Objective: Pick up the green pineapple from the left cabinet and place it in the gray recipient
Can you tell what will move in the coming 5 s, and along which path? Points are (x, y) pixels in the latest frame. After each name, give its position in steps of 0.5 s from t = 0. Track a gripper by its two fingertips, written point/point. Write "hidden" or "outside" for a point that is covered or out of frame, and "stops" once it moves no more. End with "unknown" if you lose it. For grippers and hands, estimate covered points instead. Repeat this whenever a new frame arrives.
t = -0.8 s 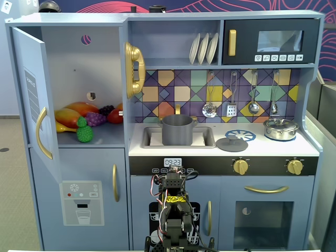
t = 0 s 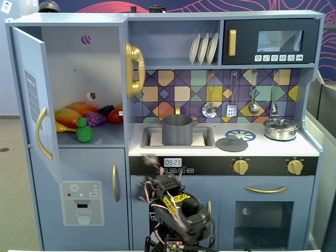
green toy pineapple: (85, 131) (85, 131) (85, 131) (85, 131) (85, 131) (93, 130) (122, 124) (157, 115) hidden hidden hidden
black robot gripper: (139, 182)/(143, 181) (115, 166)/(127, 162) (92, 149)/(111, 143) (75, 138)/(98, 131) (73, 136)/(93, 130) (84, 134)/(100, 130) (112, 128)/(130, 125) (149, 115)/(165, 115) (161, 108)/(180, 109) (161, 111)/(181, 111) (157, 141)/(170, 140)

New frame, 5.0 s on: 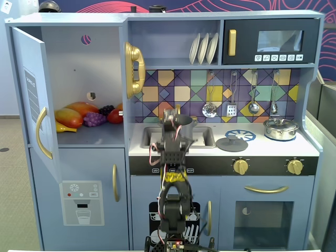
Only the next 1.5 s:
black robot gripper: (157, 141)/(170, 140) (165, 174)/(175, 173) (169, 176)/(176, 176) (173, 179)/(177, 179)

